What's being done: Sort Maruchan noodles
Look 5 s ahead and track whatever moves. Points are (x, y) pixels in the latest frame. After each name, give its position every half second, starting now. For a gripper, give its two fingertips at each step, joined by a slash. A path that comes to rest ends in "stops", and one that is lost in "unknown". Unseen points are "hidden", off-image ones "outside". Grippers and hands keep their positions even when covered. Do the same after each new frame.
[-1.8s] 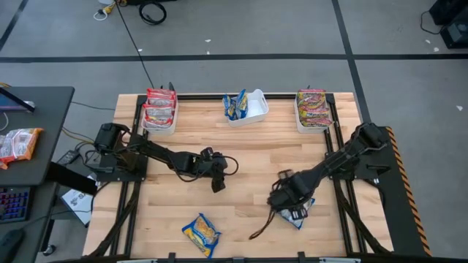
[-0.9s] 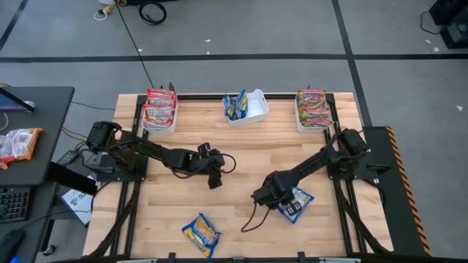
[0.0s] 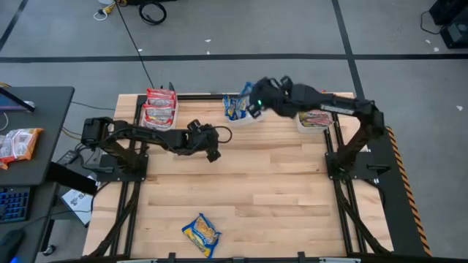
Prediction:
blue ramen packet: (252, 97) hidden hidden (250, 101) (249, 105) (251, 108) (246, 107) (242, 107) stops
white bin with blue packets: (246, 108) (246, 108) (246, 108) (246, 109) (246, 111) (247, 112) (241, 112) (234, 112) (234, 111) (235, 111) (238, 110)
robot's left gripper: (211, 132)/(217, 142) (212, 136)/(218, 145) (213, 137)/(218, 147) (214, 139)/(218, 150) (213, 135)/(217, 145) (218, 130)/(222, 140) (219, 127)/(224, 137) (217, 128)/(223, 138) (195, 113)/(200, 122) (212, 116)/(216, 123) (222, 116)/(227, 123)
robot's right gripper: (262, 93)/(262, 93) (261, 93)/(262, 93) (261, 87)/(262, 87) (261, 101)/(262, 101) (263, 101)/(264, 101) (261, 103)/(261, 103) (250, 110)/(250, 110) (245, 101)/(245, 101) (244, 101)/(245, 101) stops

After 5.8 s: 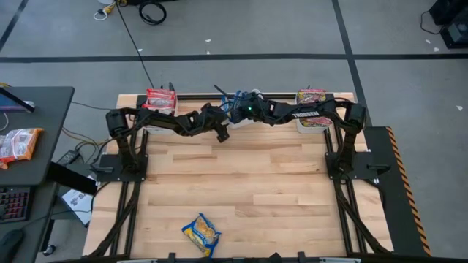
blue ramen packet: (246, 106) (245, 106) (244, 107) (245, 106) (245, 106) (243, 108) (241, 110) (241, 111) (240, 113) stops
white bin with blue packets: (243, 110) (243, 110) (243, 110) (243, 110) (243, 110) (241, 112) (239, 114) stops
robot's left gripper: (224, 116)/(229, 124) (218, 111)/(224, 119) (218, 109)/(224, 117) (216, 107)/(221, 116) (212, 108)/(217, 116) (215, 110)/(219, 118) (214, 106)/(219, 114) (217, 105)/(222, 113) (214, 106)/(218, 114) (205, 105)/(209, 114) (179, 150)/(181, 160)
robot's right gripper: (236, 109)/(241, 107) (236, 104)/(244, 100) (238, 104)/(245, 99) (247, 99)/(254, 92) (256, 107)/(259, 99) (239, 121)/(241, 114) (253, 112)/(256, 105) (242, 117)/(244, 110) (237, 117)/(239, 110) (241, 118)/(243, 111) (238, 128)/(240, 120)

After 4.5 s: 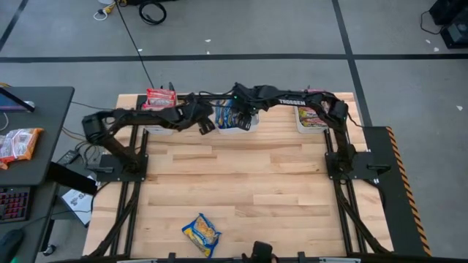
blue ramen packet: (201, 235) (201, 235) (201, 235) (201, 235) (210, 228) (239, 201) (245, 200) (250, 199) (254, 199) hidden hidden
robot's left gripper: (205, 105)/(209, 114) (179, 150)/(181, 160) (181, 212)/(181, 224) (174, 250)/(173, 262) (201, 232)/(201, 243) (239, 195)/(239, 206) (191, 183)/(193, 195) (178, 182)/(180, 193) (178, 184)/(180, 195) stops
robot's right gripper: (241, 118)/(243, 111) (238, 128)/(240, 120) (237, 183)/(237, 172) (244, 215)/(245, 203) (236, 230)/(236, 219) (232, 217)/(233, 206) (229, 205)/(230, 195) (230, 206)/(230, 197) (245, 205)/(245, 197) (240, 197)/(240, 197) (231, 198)/(231, 198)

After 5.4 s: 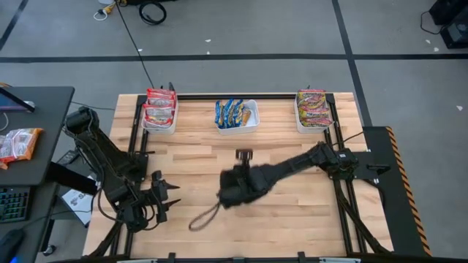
blue ramen packet: (241, 115) (241, 115) (241, 115) (239, 115) (236, 114) (235, 115) (231, 115) (228, 115) (229, 116) (230, 116) (234, 119)
blue ramen packet: hidden hidden (240, 108) (242, 111) (244, 112) (244, 115) (239, 117) (236, 117) (237, 118) (238, 118) (243, 120)
robot's left gripper: (180, 188)/(181, 199) (177, 189)/(178, 200) (180, 182)/(181, 192) (182, 185)/(183, 195) (184, 180)/(185, 189) (197, 165)/(197, 173) (200, 155)/(200, 164) (188, 115)/(192, 123) (198, 113)/(202, 121) (208, 112)/(210, 121) (216, 122)/(216, 130)
robot's right gripper: (236, 170)/(236, 170) (238, 119)/(238, 119) (234, 95)/(234, 95) (236, 95)/(236, 95) (249, 109)/(249, 109) (249, 128)/(249, 128) (241, 129)/(241, 129) (235, 121)/(235, 120) (241, 128)/(241, 117) (240, 121)/(241, 107) (253, 132)/(257, 120)

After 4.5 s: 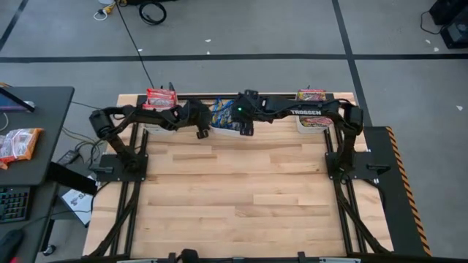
blue ramen packet: (230, 116) (234, 119) (241, 118) (245, 118) stops
blue ramen packet: (238, 118) (243, 120) (250, 119) (253, 118) stops
white bin with blue packets: (231, 120) (235, 123) (242, 122) stops
robot's left gripper: (208, 112)/(210, 121) (216, 122)/(216, 130) (221, 121)/(222, 130) (216, 114)/(218, 122) (199, 119)/(202, 125) (183, 130)/(183, 131) (182, 139)/(182, 139) (183, 148)/(183, 150) stops
robot's right gripper: (240, 121)/(241, 107) (253, 132)/(257, 120) (241, 125)/(242, 112) (248, 126)/(248, 113) (262, 127)/(264, 118) (287, 138)/(287, 137) (291, 147)/(291, 147) stops

